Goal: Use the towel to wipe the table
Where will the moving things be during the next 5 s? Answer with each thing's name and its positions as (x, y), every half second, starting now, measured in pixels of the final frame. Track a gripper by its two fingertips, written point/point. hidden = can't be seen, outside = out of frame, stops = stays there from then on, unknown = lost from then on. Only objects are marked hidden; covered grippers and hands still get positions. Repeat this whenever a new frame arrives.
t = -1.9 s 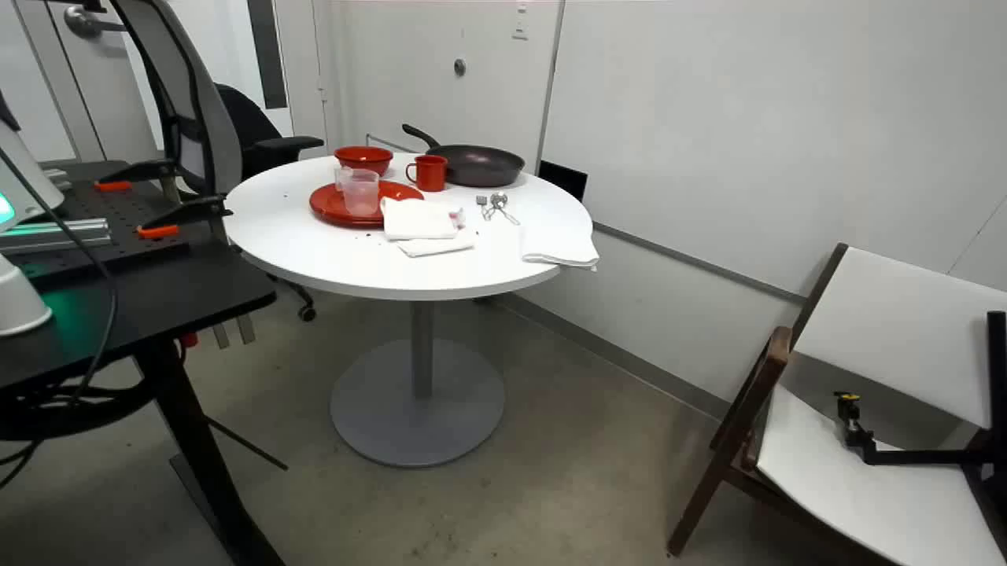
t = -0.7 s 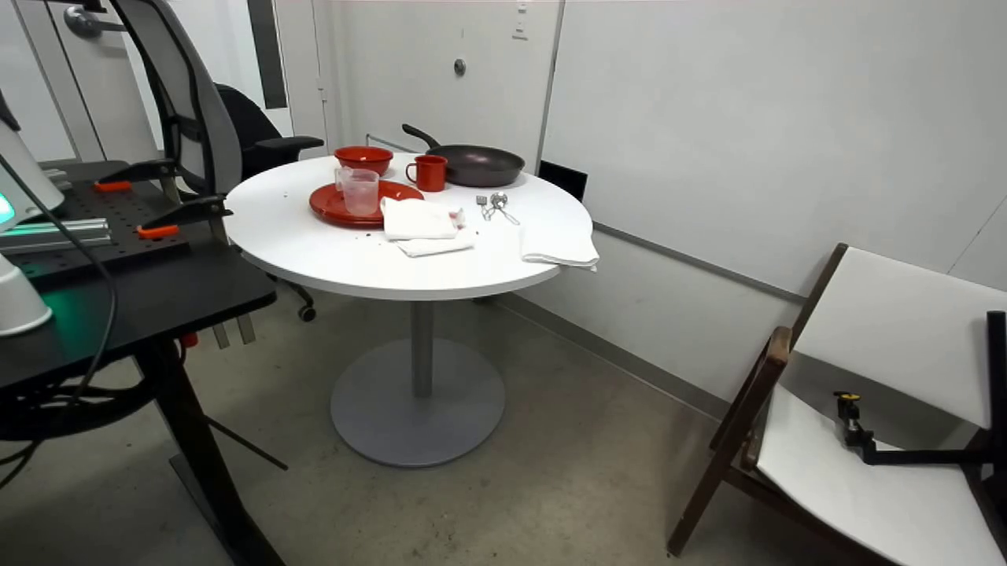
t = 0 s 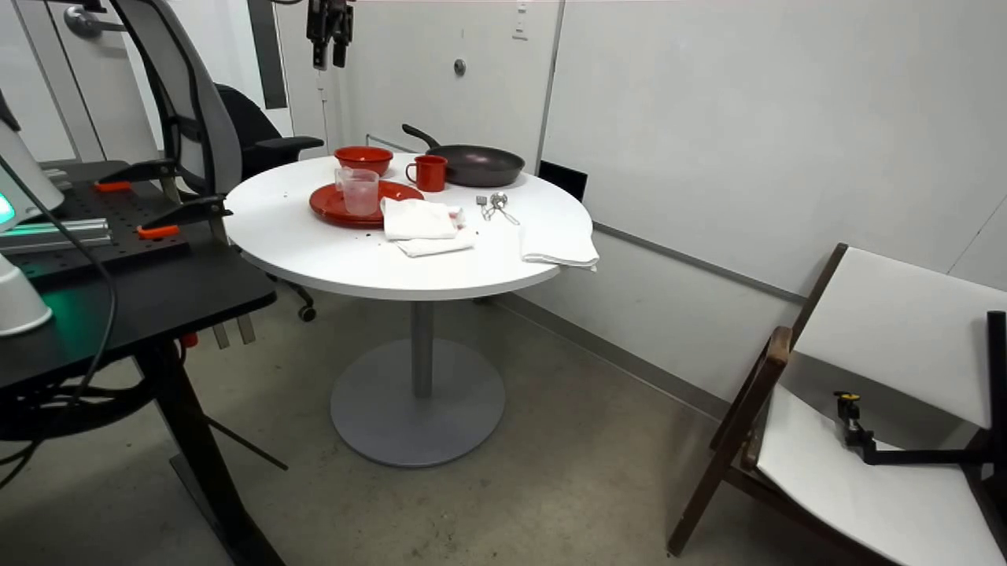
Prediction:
gripper: (321, 71)/(339, 68) (342, 109)/(363, 107) (368, 132)/(388, 130) (382, 139)/(400, 137) (386, 140)/(402, 137) (387, 139)/(402, 136) (393, 135)/(409, 131) (399, 162)/(414, 156) (402, 187)/(418, 178) (408, 205)/(424, 195) (420, 223)/(434, 213)

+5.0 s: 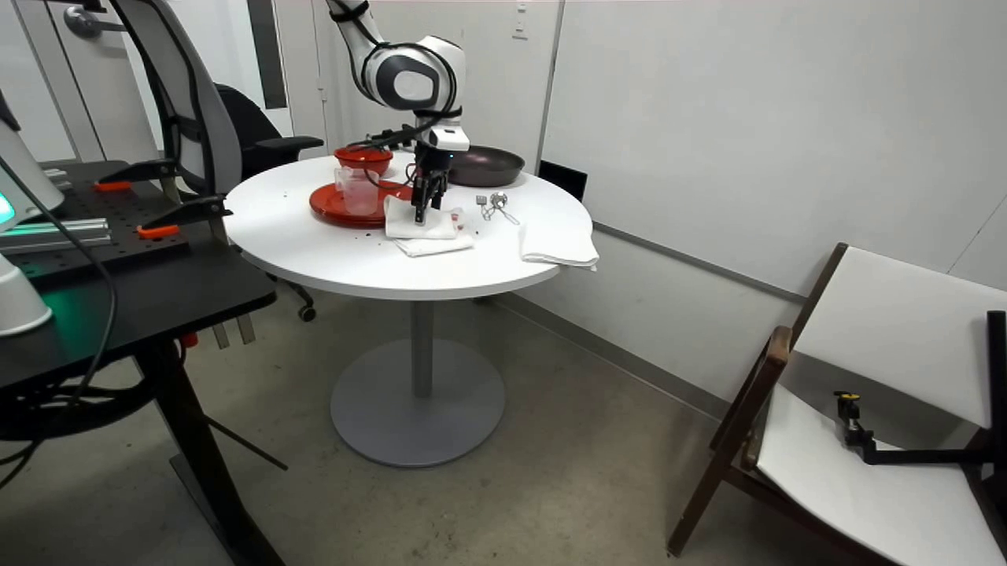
gripper: (420, 223)/(434, 213) (430, 232)/(439, 224) (437, 234)/(439, 232) (441, 238)/(441, 238) (446, 242)/(446, 242) (438, 244)/(438, 244) (422, 243)/(422, 243) (421, 236)/(421, 236) (420, 220)/(420, 220) (426, 220)/(426, 220) (440, 223)/(440, 223)

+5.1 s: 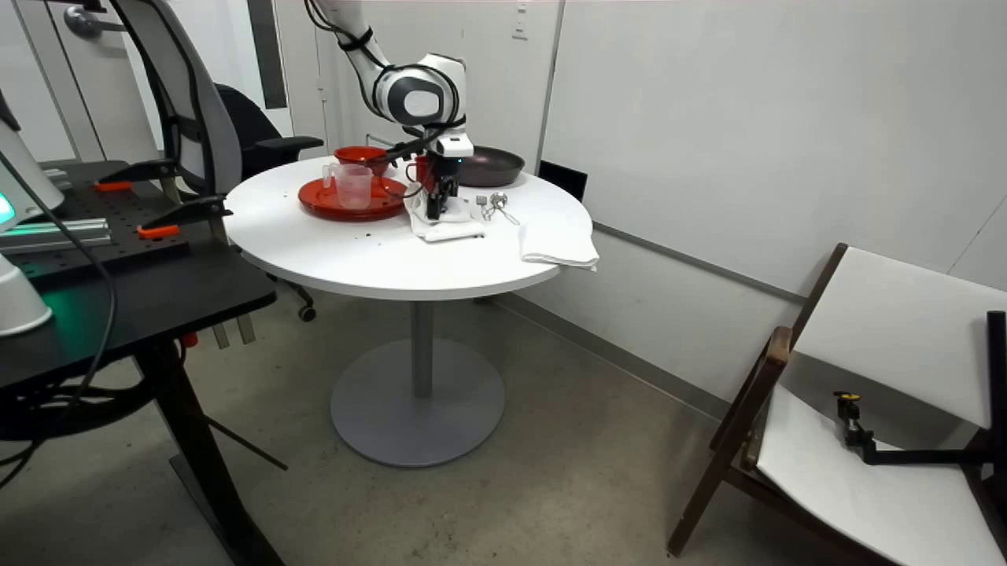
white towel with red markings: (442, 217) (453, 219) (458, 221) (455, 224) (443, 222) (428, 219) (442, 223) (457, 226) (448, 225) (434, 222) (420, 220)
gripper: (444, 224)/(444, 224) (456, 225)/(456, 225) (463, 229)/(463, 229) (460, 233)/(460, 233) (431, 231)/(431, 231) (426, 228)/(426, 228) (443, 230)/(443, 230) (460, 234)/(460, 234) (465, 240)/(465, 240) (451, 245)/(451, 245) (424, 232)/(424, 232)

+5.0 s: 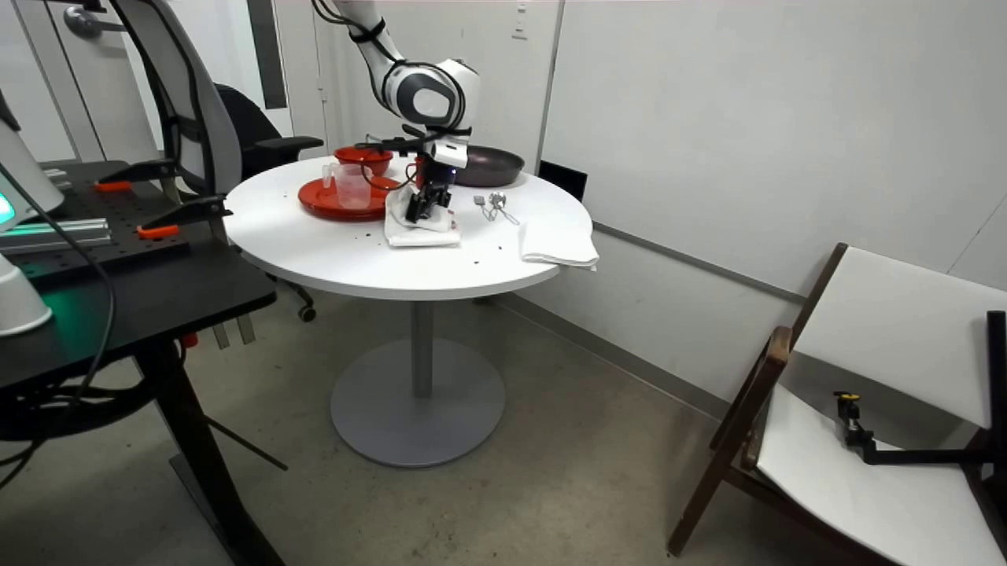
white towel with red markings: (420, 220) (417, 217) (437, 223) (452, 226) (451, 229) (446, 234) (428, 233) (410, 236) (391, 236) (379, 230) (377, 229)
gripper: (424, 232)/(424, 232) (420, 227)/(420, 227) (440, 233)/(440, 233) (457, 236)/(457, 236) (458, 241)/(458, 241) (449, 244)/(449, 244) (433, 243)/(433, 243) (415, 242)/(415, 242) (396, 244)/(396, 244) (380, 234)/(380, 234) (380, 236)/(380, 236)

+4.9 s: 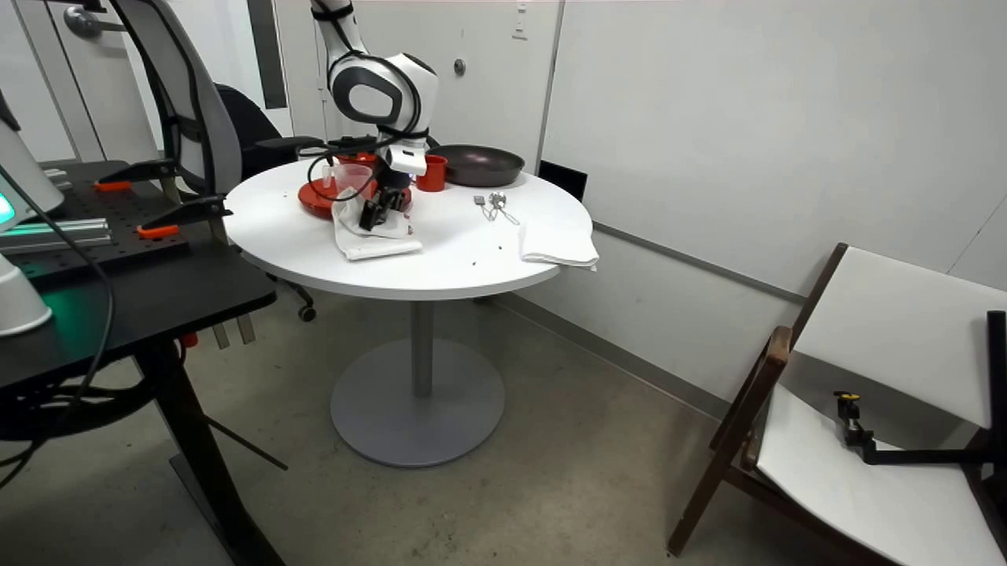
white towel with red markings: (375, 228) (387, 232) (402, 234) (403, 235) (390, 242) (369, 243) (356, 236) (349, 227) (359, 230) (380, 236) (397, 237)
gripper: (378, 235)/(378, 235) (391, 239)/(391, 239) (408, 241)/(408, 241) (414, 240)/(414, 240) (397, 251)/(397, 251) (375, 255)/(375, 255) (363, 247)/(363, 247) (355, 236)/(355, 236) (366, 240)/(366, 240) (388, 246)/(388, 246) (411, 244)/(411, 244)

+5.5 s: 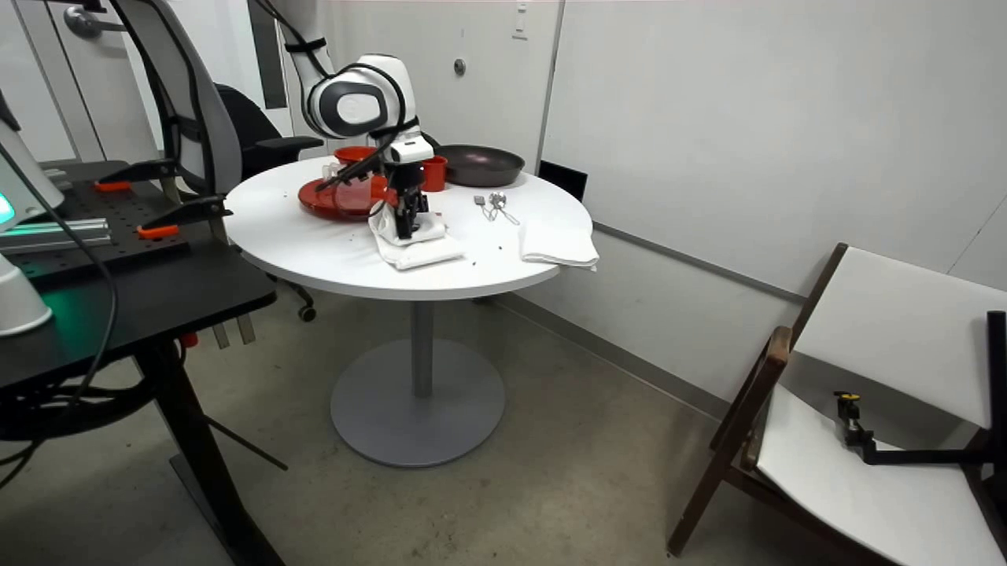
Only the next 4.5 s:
white towel with red markings: (414, 237) (397, 237) (379, 236) (375, 234) (371, 231) (371, 229) (385, 225) (405, 222) (422, 222) (426, 222)
gripper: (419, 243)/(419, 243) (408, 244)/(408, 244) (385, 243)/(385, 243) (370, 245)/(370, 245) (365, 245)/(365, 245) (376, 238)/(376, 238) (389, 234)/(389, 234) (410, 232)/(410, 232) (429, 232)/(429, 232) (431, 233)/(431, 233)

